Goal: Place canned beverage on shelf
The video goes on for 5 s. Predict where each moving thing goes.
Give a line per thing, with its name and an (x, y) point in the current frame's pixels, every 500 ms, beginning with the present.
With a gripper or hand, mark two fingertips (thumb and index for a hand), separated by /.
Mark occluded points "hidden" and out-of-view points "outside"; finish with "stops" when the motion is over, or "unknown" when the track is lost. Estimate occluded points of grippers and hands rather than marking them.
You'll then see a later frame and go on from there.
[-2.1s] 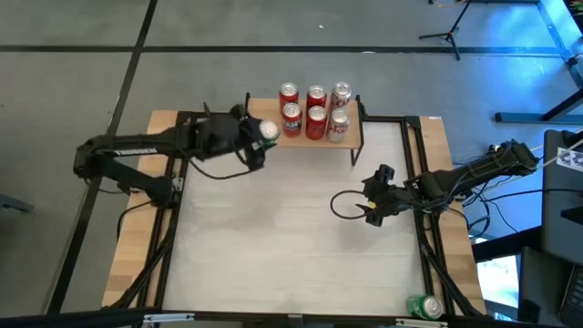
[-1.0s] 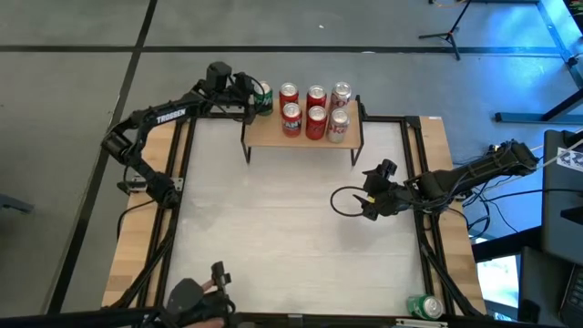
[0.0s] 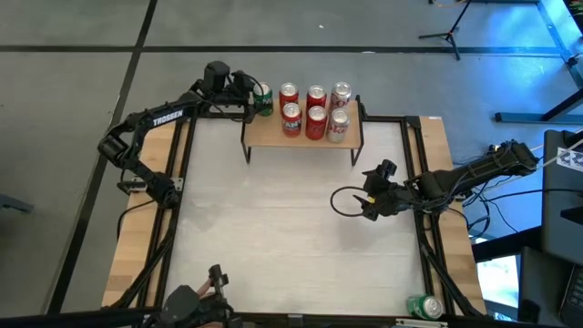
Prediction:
human hand: (220, 323)/(210, 282) (213, 323)/(204, 296) outside outside outside outside outside outside outside outside outside
robot's left gripper: (266, 89)/(271, 105) (265, 81)/(271, 98) (269, 79)/(273, 102) (289, 144)/(286, 168) (295, 210)/(288, 233) (295, 255)/(286, 279) (289, 266)/(280, 291) stops
robot's right gripper: (354, 194)/(363, 174) (354, 195)/(363, 174) (352, 196)/(361, 175) (353, 214)/(356, 192) (357, 237)/(356, 214) (368, 268)/(368, 242) (398, 295)/(410, 273) (415, 310)/(432, 291) (422, 315)/(440, 297) (421, 317)/(435, 300) (404, 308)/(416, 292)

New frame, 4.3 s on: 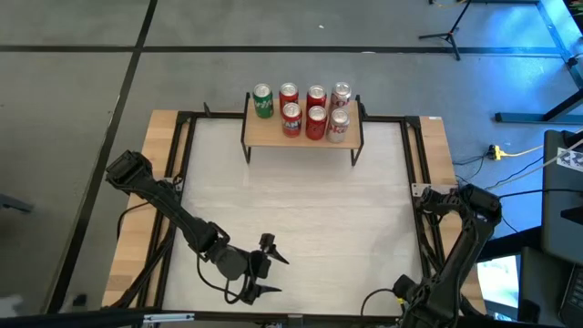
green soda can: hidden hidden hidden hidden (335, 229) (339, 220) (343, 210) (334, 210) hidden hidden (328, 212)
robot's left gripper: (290, 265)/(282, 290) (290, 265)/(282, 290) (281, 258)/(276, 282) (275, 253)/(271, 276) (275, 253)/(271, 276) (276, 253)/(271, 276) (276, 253)/(271, 276) (276, 253)/(271, 276) (276, 253)/(272, 276) (282, 252)/(278, 275) (305, 231)/(309, 254)
robot's right gripper: (419, 317)/(436, 298) (417, 314)/(429, 298) (382, 288)/(392, 271) (356, 255)/(363, 238) (336, 236)/(344, 220) (336, 221)/(345, 206) (338, 216)/(347, 201) (331, 217)/(339, 201) (326, 221)/(335, 199) (338, 233)/(346, 206) (366, 225)/(380, 200)

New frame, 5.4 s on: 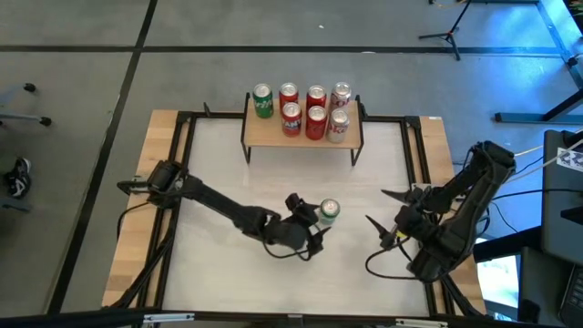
green soda can: (328, 212) (329, 212) (325, 208) (322, 204) (319, 201) (318, 199) (318, 198) (318, 197) (318, 197) (317, 201) (313, 204)
robot's left gripper: (321, 208)/(331, 228) (329, 196)/(341, 214) (326, 197)/(339, 214) (321, 197)/(331, 215) (303, 191)/(315, 207) (299, 199)/(312, 214) (309, 205)/(321, 221) (310, 194)/(323, 209) (316, 182)/(329, 196) (319, 182)/(329, 196) (318, 192)/(325, 208)

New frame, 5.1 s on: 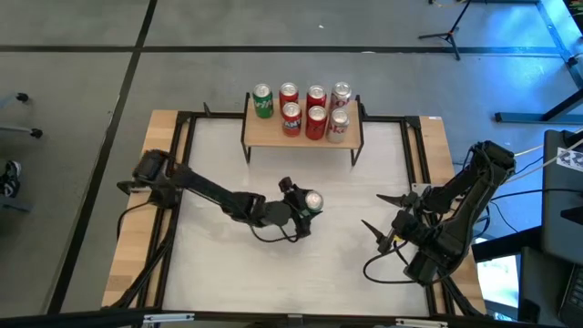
green soda can: (312, 205) (276, 167) (268, 143) (262, 133) (259, 128) (260, 128) (263, 126) stops
robot's left gripper: (315, 191)/(322, 208) (278, 151)/(289, 169) (270, 130)/(277, 148) (271, 123)/(270, 141) (266, 116)/(265, 132) (266, 117)/(266, 133) (269, 116)/(270, 131) (268, 111)/(271, 128) (268, 106)/(271, 124) (266, 95)/(269, 114) (246, 101)/(251, 118)
robot's right gripper: (362, 220)/(377, 196) (362, 220)/(377, 196) (361, 215)/(377, 191) (355, 192)/(375, 173) (353, 189)/(373, 170) (353, 188)/(373, 170) (353, 189)/(373, 170) (353, 189)/(373, 170) (353, 189)/(373, 170) (353, 189)/(373, 170) (351, 195)/(370, 176)

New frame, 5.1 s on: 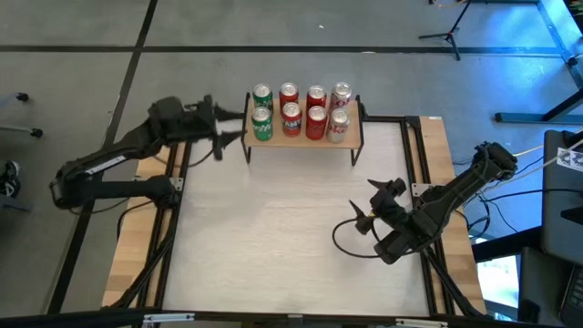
robot's left gripper: (244, 114)/(248, 129) (237, 168)/(237, 173) (239, 194)/(239, 194) (243, 195)/(243, 195) (241, 194)/(241, 194) (236, 184)/(236, 184) (231, 179)/(231, 179) stops
robot's right gripper: (349, 199)/(368, 180) (347, 191)/(360, 175) (347, 190)/(347, 189) (358, 201)/(358, 201) (362, 195)/(362, 195) (360, 186)/(360, 186) stops

